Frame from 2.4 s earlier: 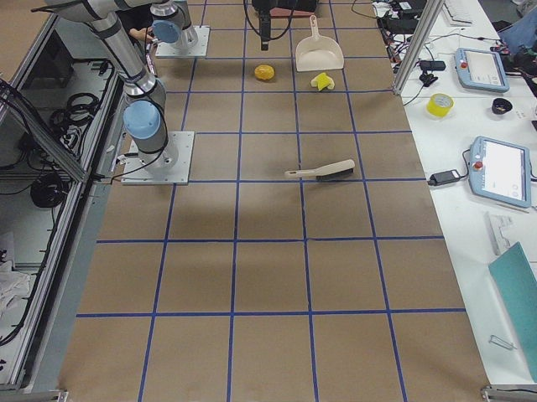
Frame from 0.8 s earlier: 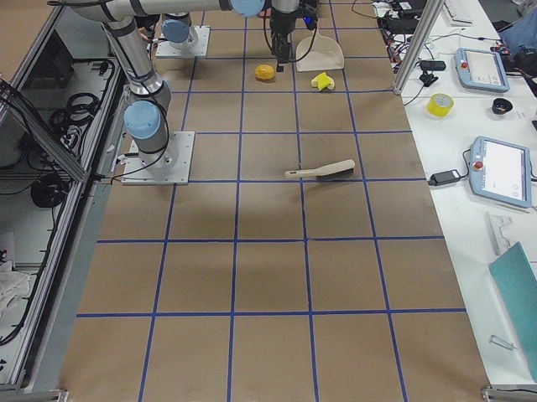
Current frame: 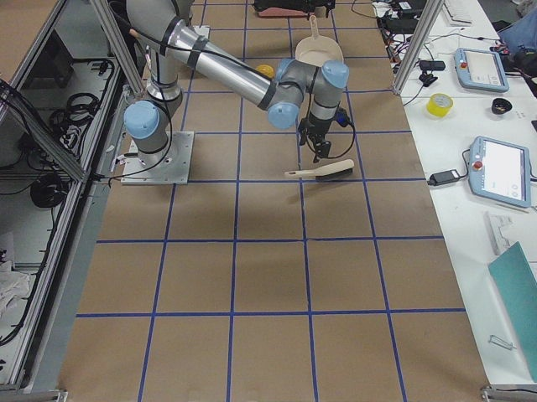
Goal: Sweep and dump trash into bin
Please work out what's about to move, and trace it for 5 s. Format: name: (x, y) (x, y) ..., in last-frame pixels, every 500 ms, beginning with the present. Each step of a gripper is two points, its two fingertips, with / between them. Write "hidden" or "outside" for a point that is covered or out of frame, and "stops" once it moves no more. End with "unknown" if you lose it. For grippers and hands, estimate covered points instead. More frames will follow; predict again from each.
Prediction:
beige hand brush with black bristles: (326, 171) (326, 171) (326, 171) (326, 167) (324, 150) (322, 133) (319, 116) (317, 100) (315, 85) (312, 70) (305, 62)
yellow sponge piece: hidden (322, 81) (322, 81) (322, 81) (322, 81) (322, 81) (322, 80) (320, 73) (318, 67) (316, 60) (311, 53)
robot's left gripper: (325, 21)/(308, 23) (322, 26)/(305, 27) (320, 29)/(305, 30) (316, 31)/(309, 31) stops
robot's right gripper: (302, 150)/(315, 166) (296, 163)/(309, 178) (294, 169)/(304, 182) (295, 175)/(300, 182) (296, 175)/(299, 180) (293, 146)/(296, 150) (289, 114)/(290, 118) (291, 97)/(291, 100) (290, 76)/(290, 80) (284, 54)/(284, 58) (285, 53)/(285, 57)

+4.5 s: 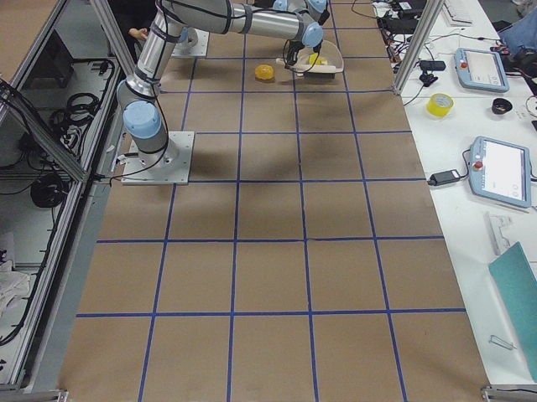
beige hand brush with black bristles: (313, 70) (305, 62) (295, 59) (279, 65) (262, 71) (254, 72) (270, 58) (277, 54) (279, 57) (280, 61) (280, 66)
beige dustpan: (320, 54) (316, 53) (309, 51) (297, 50) (284, 49) (276, 48) (278, 48) (282, 47) (286, 46) (291, 45) (293, 44)
yellow sponge piece: (316, 60) (311, 53) (304, 48) (292, 47) (280, 46) (272, 45) (274, 44) (279, 42) (284, 42) (288, 42) (291, 42)
orange-yellow rounded lump: (264, 72) (264, 72) (264, 72) (264, 72) (264, 72) (267, 67) (276, 48) (284, 46) (285, 51) (286, 55) (287, 60)
robot's left gripper: (314, 34)/(308, 34) (315, 32)/(309, 33) (308, 26)/(302, 26) (291, 22)/(285, 21) (277, 24)/(271, 24) (277, 23)/(271, 22) (279, 23)/(273, 22) (284, 21)/(278, 21) (290, 17)/(284, 18) stops
robot's right gripper: (284, 54)/(284, 59) (285, 53)/(285, 57) (261, 56)/(261, 59) (229, 68)/(227, 71) (215, 67)/(213, 70) (228, 62)/(227, 65) (243, 49)/(242, 53) (248, 46)/(247, 50) (247, 54)/(246, 57) (251, 58)/(251, 61) (254, 60)/(254, 63)

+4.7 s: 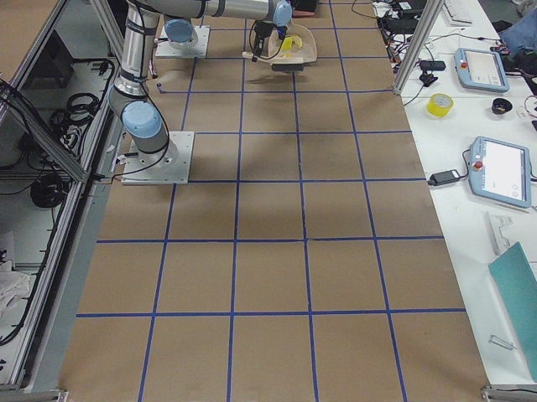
beige hand brush with black bristles: (281, 63) (279, 68) (277, 70) (278, 65) (278, 60) (281, 59) (283, 60) (287, 63) (293, 68) (311, 102) (335, 152)
beige dustpan: (293, 44) (293, 43) (293, 43) (293, 46) (292, 48) (292, 49) (291, 49) (291, 49) (292, 49) (295, 39) (299, 24)
yellow sponge piece: (290, 42) (291, 41) (291, 42) (290, 44) (290, 46) (289, 46) (289, 47) (289, 47) (289, 47) (291, 38) (294, 23)
orange-yellow rounded lump: (287, 57) (287, 62) (287, 64) (288, 59) (289, 54) (289, 53) (289, 52) (289, 52) (289, 53) (291, 44) (294, 29)
robot's left gripper: (291, 17)/(284, 18) (291, 16)/(285, 17) (290, 20)/(284, 21) (289, 25)/(283, 25) (291, 27)/(281, 27) (291, 28)/(281, 28) (289, 29)/(283, 30) (289, 29)/(283, 29) (289, 27)/(283, 27) (289, 25)/(283, 25) (289, 10)/(283, 10)
robot's right gripper: (253, 59)/(253, 62) (252, 63)/(252, 66) (248, 66)/(247, 69) (247, 62)/(246, 66) (250, 53)/(250, 58) (254, 52)/(253, 56) (255, 60)/(255, 63) (258, 62)/(258, 65) (270, 72)/(269, 76) (288, 107)/(288, 111) (302, 153)/(303, 158)

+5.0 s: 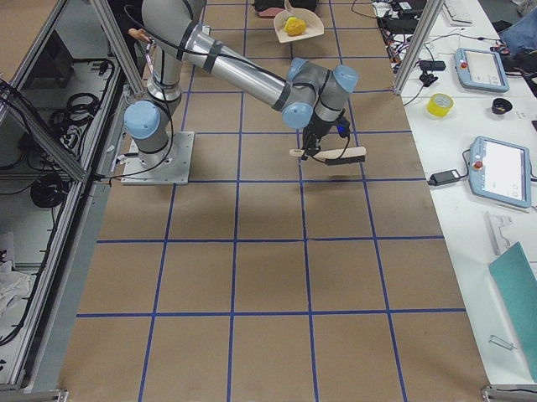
beige hand brush with black bristles: (336, 155) (333, 161) (330, 167) stops
beige dustpan: (299, 23) hidden hidden hidden hidden hidden hidden (315, 6) (318, 20) (319, 34) (319, 46)
robot's left gripper: (289, 8)/(283, 9) outside outside outside outside outside outside outside outside (320, 23)/(314, 23) (320, 29)/(314, 29)
robot's right gripper: (302, 154)/(303, 159) (298, 165)/(299, 170) (297, 167)/(298, 172) (301, 162)/(303, 174) (308, 139)/(311, 156) (304, 85)/(309, 102) (293, 49)/(295, 66) (288, 40)/(289, 56) stops

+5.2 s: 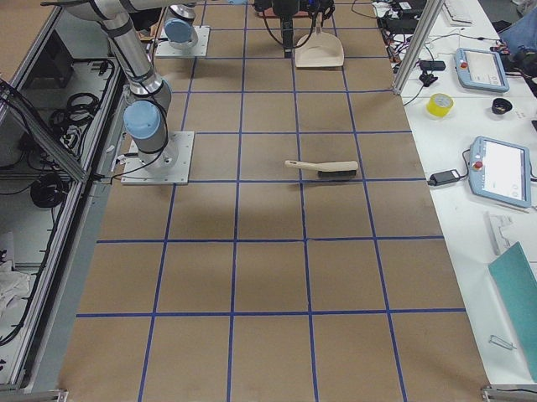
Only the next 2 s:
robot's left gripper: (321, 29)/(314, 29) (328, 22)/(311, 23) (327, 13)/(311, 19) outside outside

